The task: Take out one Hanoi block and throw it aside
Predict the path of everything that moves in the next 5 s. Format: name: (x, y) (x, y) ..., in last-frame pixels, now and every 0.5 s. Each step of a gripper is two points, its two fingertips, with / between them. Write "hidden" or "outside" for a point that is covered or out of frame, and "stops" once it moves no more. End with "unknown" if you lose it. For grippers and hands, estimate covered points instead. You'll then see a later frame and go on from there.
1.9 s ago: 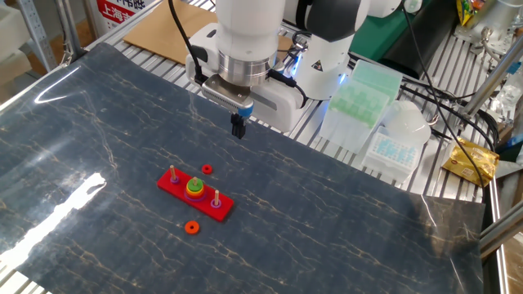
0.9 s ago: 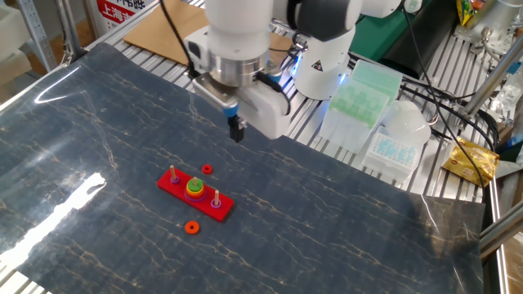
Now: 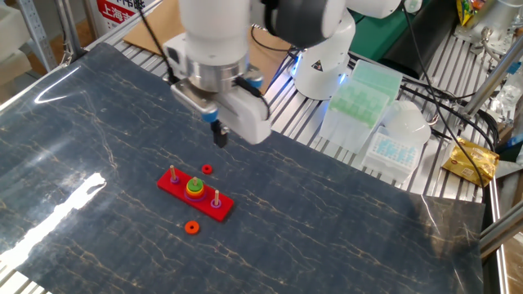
gripper: (225, 144)/(225, 144) (213, 142)/(213, 142) (212, 142)/(212, 142) (213, 143)/(213, 143) (212, 142)/(212, 142) (208, 142)/(208, 142) (201, 143)/(201, 143) (200, 144)/(200, 144) (199, 153)/(199, 153) (198, 158)/(198, 158) (195, 162)/(195, 162)

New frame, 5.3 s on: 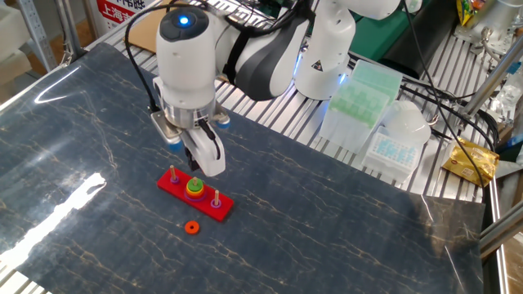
gripper: (194, 167)/(194, 167) (194, 171)/(194, 171) (193, 172)/(193, 172) (194, 172)/(194, 172) (194, 173)/(194, 173) (195, 177)/(195, 177) (194, 178)/(194, 178) (194, 178)/(194, 178) (194, 178)/(194, 178) (194, 178)/(194, 178) (187, 165)/(201, 193)

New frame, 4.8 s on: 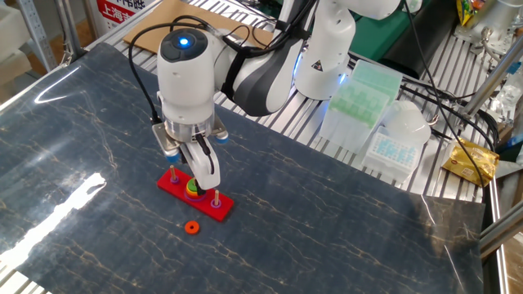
gripper: (194, 178)/(194, 178) (188, 170)/(202, 198) (189, 172)/(202, 199) (189, 173)/(203, 200) (189, 174)/(203, 201) (189, 174)/(203, 201) (188, 175)/(203, 202) (188, 175)/(203, 202) (188, 175)/(203, 202) (188, 175)/(203, 202) (193, 184)/(197, 192)

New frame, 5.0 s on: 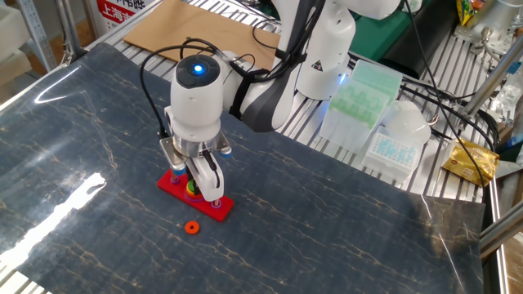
green ring: (195, 186) (195, 181) (194, 177) (194, 176) (188, 182) (180, 192) (174, 201) (168, 209) stops
gripper: (193, 184)/(197, 192) (193, 181)/(197, 189) (192, 174)/(196, 182) (192, 173)/(196, 182) (187, 179)/(191, 188) (176, 192)/(181, 201) (170, 197)/(176, 206) (167, 206)/(172, 214) (167, 206)/(173, 215) (167, 206)/(173, 215) (163, 200)/(178, 221)

